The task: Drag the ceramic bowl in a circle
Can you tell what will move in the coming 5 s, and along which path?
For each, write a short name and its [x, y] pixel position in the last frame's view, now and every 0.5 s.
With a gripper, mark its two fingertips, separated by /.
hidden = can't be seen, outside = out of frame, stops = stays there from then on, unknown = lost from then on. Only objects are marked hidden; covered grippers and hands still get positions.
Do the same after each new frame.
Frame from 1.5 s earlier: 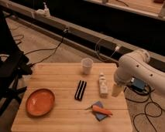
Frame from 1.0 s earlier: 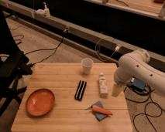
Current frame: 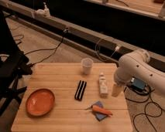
robot's right gripper: [114, 96]/[115, 78] [114, 96]/[115, 78] [112, 94]/[113, 76] [95, 96]/[95, 77] [77, 107]/[72, 87] [78, 107]/[73, 87] [64, 108]/[58, 90] [53, 114]/[45, 97] [52, 116]/[43, 99] [52, 116]/[44, 101] [50, 118]/[44, 105]

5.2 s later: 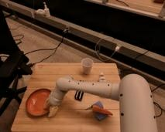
orange ceramic bowl: [40, 102] [46, 101] [51, 100] [53, 99] [46, 101] [38, 103] [44, 105] [55, 99] [51, 93] [41, 95] [35, 104]
robot's right gripper: [49, 117]/[45, 107] [50, 112]/[49, 111] [56, 113]/[55, 111] [59, 108]/[59, 107] [50, 106]/[50, 105] [39, 112]/[38, 111] [49, 117]/[49, 116] [63, 111]/[62, 110] [56, 102]/[56, 101] [42, 105]/[42, 105] [40, 116]/[40, 115]

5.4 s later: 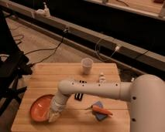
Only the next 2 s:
orange ceramic bowl: [45, 108] [53, 98] [50, 100] [48, 102] [46, 104]
robot's right gripper: [50, 120]/[50, 119] [58, 110]/[58, 109] [49, 104]/[49, 104] [42, 112]/[41, 111] [52, 115]/[52, 114]

